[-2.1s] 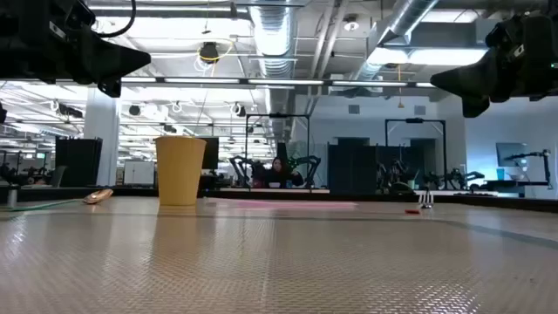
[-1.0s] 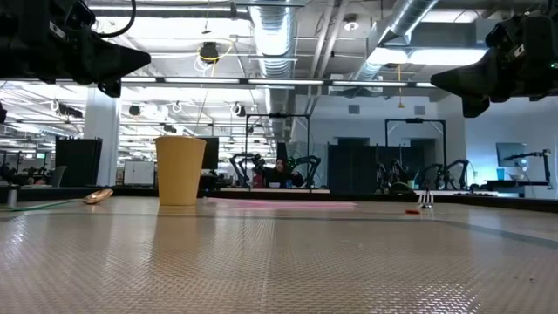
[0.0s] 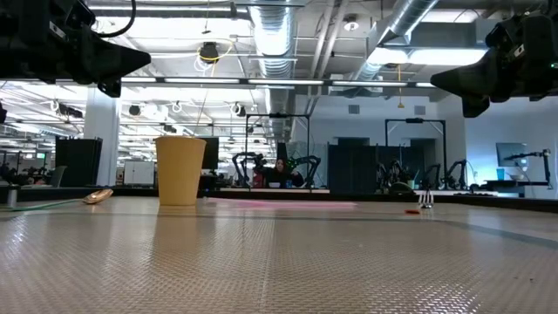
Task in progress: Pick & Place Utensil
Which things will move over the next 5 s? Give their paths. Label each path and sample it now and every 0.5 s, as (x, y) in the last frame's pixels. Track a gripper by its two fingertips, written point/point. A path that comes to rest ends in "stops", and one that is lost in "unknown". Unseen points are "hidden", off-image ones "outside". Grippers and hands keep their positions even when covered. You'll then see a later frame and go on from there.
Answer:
left gripper: (150, 61)/(149, 56) (150, 61)/(149, 56) (150, 61)/(149, 56) (150, 61)/(149, 56) (150, 61)/(149, 56) (150, 61)/(149, 56) (153, 73)/(153, 68) (157, 82)/(155, 74) (160, 76)/(155, 64) (160, 73)/(155, 61) (167, 20)/(162, 7)
right gripper: (431, 82)/(432, 78) (431, 82)/(432, 78) (431, 82)/(432, 78) (431, 82)/(432, 78) (431, 82)/(432, 78) (431, 82)/(432, 78) (431, 82)/(432, 78) (431, 81)/(432, 76) (431, 78)/(432, 74) (435, 52)/(439, 44) (438, 33)/(449, 17)

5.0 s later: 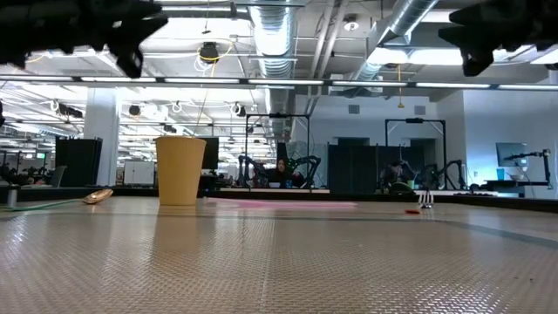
pink bowl: hidden hidden hidden hidden hidden hidden (548, 140) (481, 99) (377, 41) (300, 18) (266, 80)
left gripper: (167, 20)/(162, 7) (203, 22)/(199, 8) (210, 20)/(207, 7) (211, 18)/(207, 5) (211, 16)/(208, 4) (211, 15)/(208, 3) (211, 14)/(208, 2) (211, 15)/(208, 3) stops
right gripper: (438, 33)/(449, 17) (449, 43)/(462, 23) outside outside outside outside outside outside (480, 35)/(466, 26) outside outside

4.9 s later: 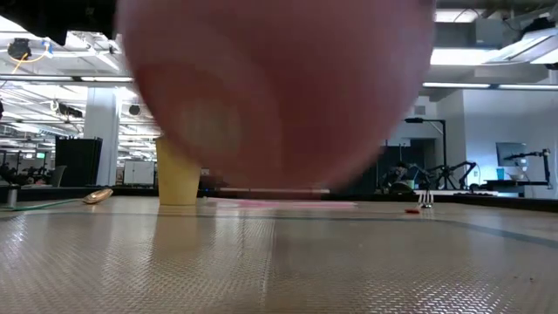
pink bowl: (276, 74) (227, 105) (187, 138) (196, 144) stops
right gripper: outside (422, 48)/(403, 37) (432, 74)/(392, 52) (446, 27)/(392, 9) outside outside outside (429, 78)/(401, 72) (428, 152)/(400, 147) (430, 201)/(399, 196) (433, 209)/(397, 206)

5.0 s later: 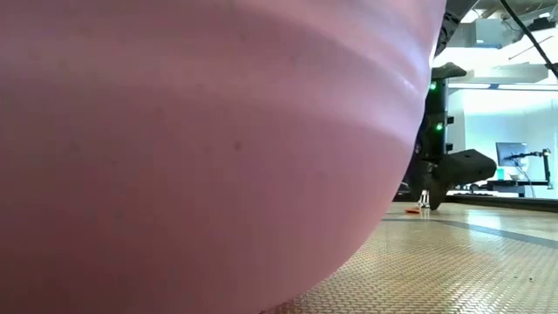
pink bowl: (196, 144) (196, 144) (196, 144) (196, 144) (196, 144) (196, 144) (196, 144) (196, 144) (208, 127) (218, 136) (209, 135)
fork with orange handle: (420, 204) (410, 206) (424, 205) (417, 187) hidden hidden hidden hidden hidden hidden hidden
right gripper: (433, 209)/(397, 206) (422, 209)/(407, 205) (421, 209)/(414, 206) (406, 190)/(402, 187) outside outside outside outside outside outside outside

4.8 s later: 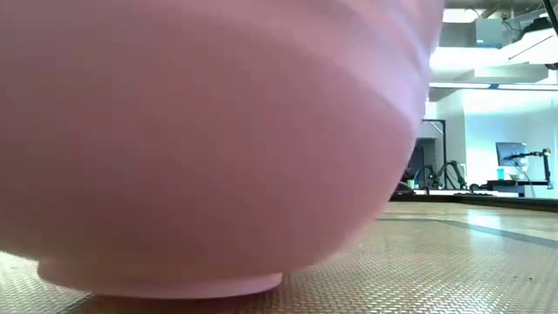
pink bowl: (199, 133) (225, 140) (214, 136) (259, 146) (278, 153) stops

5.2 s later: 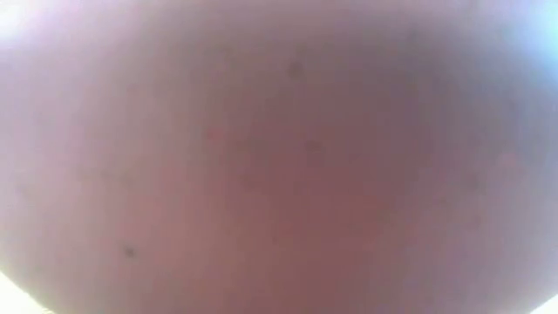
pink bowl: (279, 154) (279, 154) (279, 154) (279, 154) (279, 154) (279, 154) (279, 154) (282, 154) (262, 147) (263, 145) (273, 152)

